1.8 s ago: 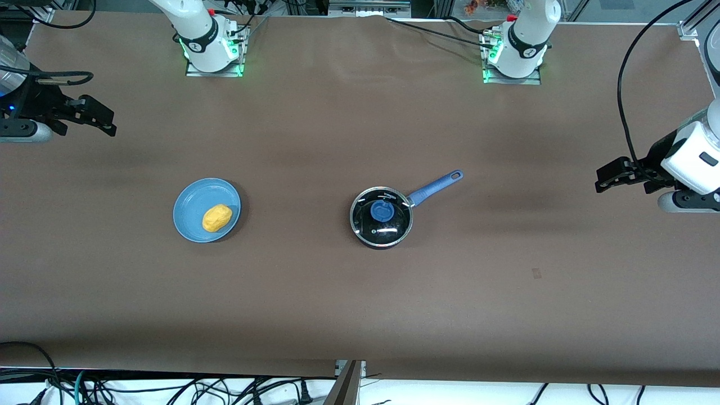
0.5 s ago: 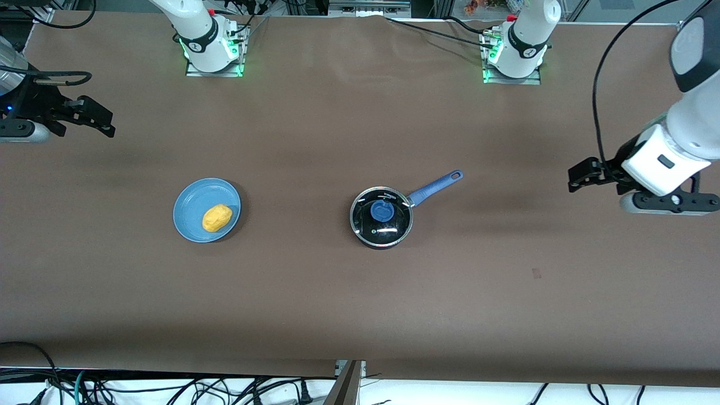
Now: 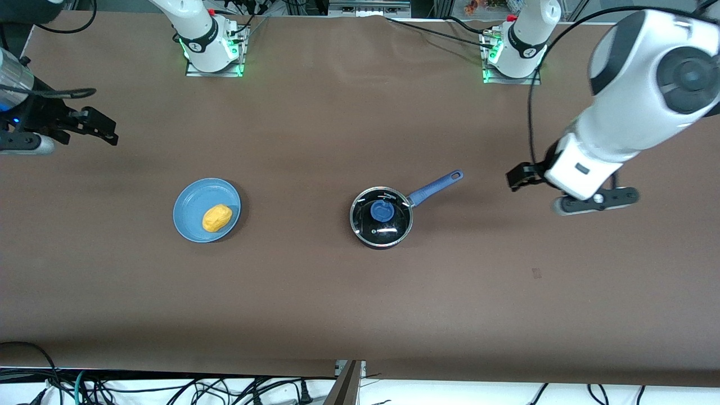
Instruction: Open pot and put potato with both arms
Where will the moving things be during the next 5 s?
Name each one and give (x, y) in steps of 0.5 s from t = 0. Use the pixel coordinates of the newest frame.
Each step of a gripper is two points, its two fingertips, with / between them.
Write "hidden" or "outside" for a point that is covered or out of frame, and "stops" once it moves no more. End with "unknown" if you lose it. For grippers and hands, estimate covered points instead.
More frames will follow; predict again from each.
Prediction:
yellow potato: (217, 218) (217, 218) (217, 218) (217, 218) (217, 218) (217, 218) (216, 218) (213, 217) (194, 203) (168, 178) (158, 164)
robot's left gripper: (516, 187)/(557, 181) (470, 193)/(507, 183) (429, 201)/(461, 184) (397, 209)/(423, 188) (389, 225)/(408, 200) (377, 230)/(395, 205) stops
robot's right gripper: (70, 140)/(113, 141) (100, 162)/(139, 163) (101, 172)/(139, 176) (163, 204)/(195, 211) (182, 210)/(210, 219) (200, 211)/(225, 221) (205, 212)/(223, 220) (205, 213)/(222, 220) (184, 204)/(203, 210) (150, 165)/(171, 171) (145, 160)/(167, 165)

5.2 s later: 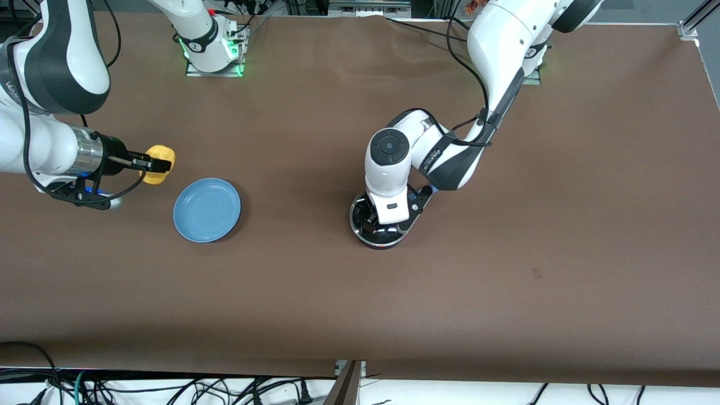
yellow potato: (159, 164) (151, 175) (144, 187) (139, 194) (137, 194) (177, 201) (233, 210) (287, 217) (341, 224) (385, 230) (388, 231)
glass lid with blue knob: (381, 217) (382, 216) (382, 215) (385, 215) (390, 218) (414, 219) (445, 220) (478, 221) (512, 221) (541, 220) (544, 213)
robot's left gripper: (374, 227)/(390, 204) (375, 226)/(389, 206) (377, 223)/(388, 208) (378, 223)/(388, 209) (384, 225)/(394, 210) (403, 229)/(416, 215) (440, 229)/(456, 217) (474, 229)/(494, 221) (523, 234)/(544, 229) (535, 222)/(555, 220) (536, 213)/(555, 211)
robot's right gripper: (145, 160)/(167, 165) (138, 168)/(162, 172) (127, 192)/(152, 189) (126, 192)/(151, 188) (122, 195)/(147, 190) (137, 197)/(163, 191) (219, 206)/(244, 203) (306, 203)/(328, 208) (353, 210)/(370, 221) (358, 203)/(382, 219) (305, 209)/(332, 226)

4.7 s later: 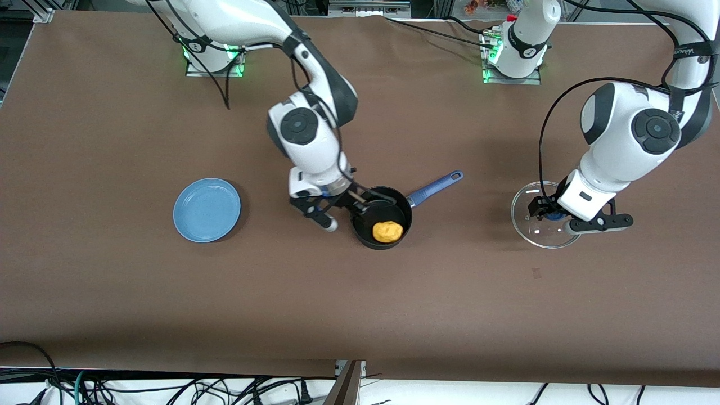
glass lid with blue knob: (546, 215) (543, 210) (537, 208) (527, 209) (522, 209) stops
robot's left gripper: (537, 218)/(557, 216) (539, 211)/(557, 210) (528, 209)/(545, 208) (518, 210)/(534, 209) (514, 210)/(533, 209) (515, 213)/(540, 212) (527, 208)/(554, 207) (547, 194)/(578, 191) (582, 181)/(620, 178) (600, 168)/(646, 165) (610, 170)/(657, 166)
robot's right gripper: (343, 206)/(368, 223) (266, 209)/(296, 225) (167, 170)/(201, 180) (94, 135)/(134, 138) (97, 136)/(139, 138) (89, 136)/(131, 140) (85, 136)/(127, 140) stops

